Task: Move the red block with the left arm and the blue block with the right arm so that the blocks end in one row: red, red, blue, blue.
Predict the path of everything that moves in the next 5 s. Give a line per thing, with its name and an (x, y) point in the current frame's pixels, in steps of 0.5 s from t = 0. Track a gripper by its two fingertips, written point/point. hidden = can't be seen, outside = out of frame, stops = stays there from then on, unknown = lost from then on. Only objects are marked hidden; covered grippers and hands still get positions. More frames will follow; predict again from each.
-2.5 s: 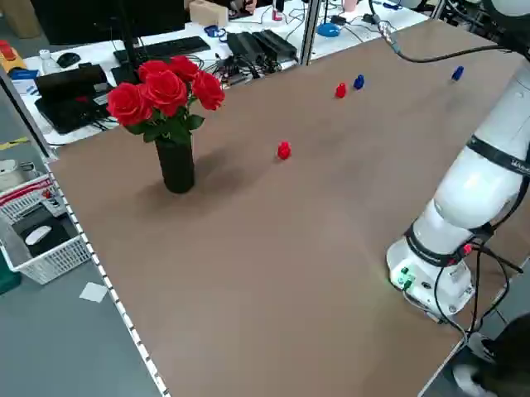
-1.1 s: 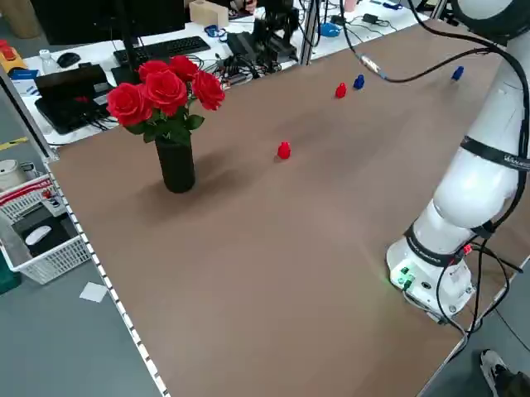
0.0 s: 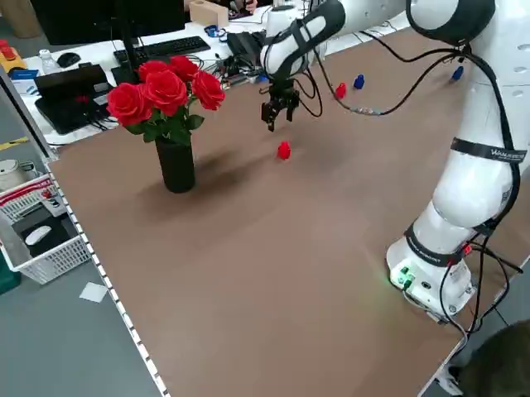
small red block: (284, 151) (284, 151) (284, 151) (284, 144) (285, 136) (292, 124) (298, 115) (304, 107) (309, 101) (312, 100) (314, 98)
small blue block: (457, 74) (457, 74) (457, 74) hidden hidden hidden hidden hidden hidden hidden (412, 79)
left gripper: (272, 131)/(290, 121) (276, 139)/(289, 131) (281, 146)/(289, 142) (282, 141)/(290, 138) (282, 133)/(291, 130) (290, 121)/(297, 118) (296, 112)/(303, 110) (303, 104)/(309, 102) (307, 99)/(314, 96) (310, 98)/(317, 95) (312, 97)/(319, 93)
right gripper: outside outside outside outside outside (489, 58)/(505, 63) (476, 62)/(489, 66) (462, 67)/(473, 69) (446, 70)/(454, 72) (426, 73)/(433, 74) (407, 74)/(414, 76)

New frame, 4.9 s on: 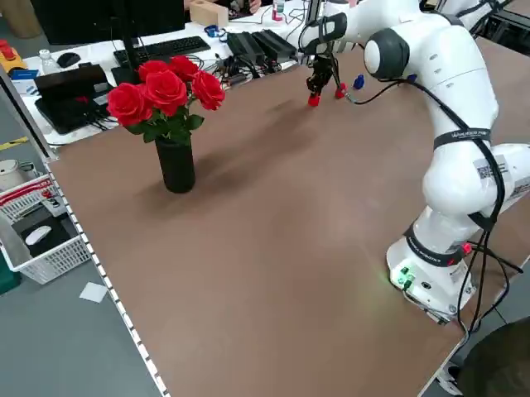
small blue block: (412, 79) hidden hidden hidden hidden hidden (377, 75) stops
left gripper: (312, 97)/(319, 93) (313, 97)/(319, 93) (313, 97)/(320, 93) (314, 97)/(320, 93) (307, 85)/(317, 81) (297, 65)/(310, 59) (286, 44)/(304, 38) (277, 26)/(300, 18) outside outside outside
right gripper: (409, 74)/(417, 76) (398, 73)/(406, 75) (388, 72)/(395, 74) (378, 71)/(385, 73) (374, 71)/(382, 73) (373, 71)/(382, 73) (373, 71)/(382, 73) (383, 51)/(397, 52) outside outside outside

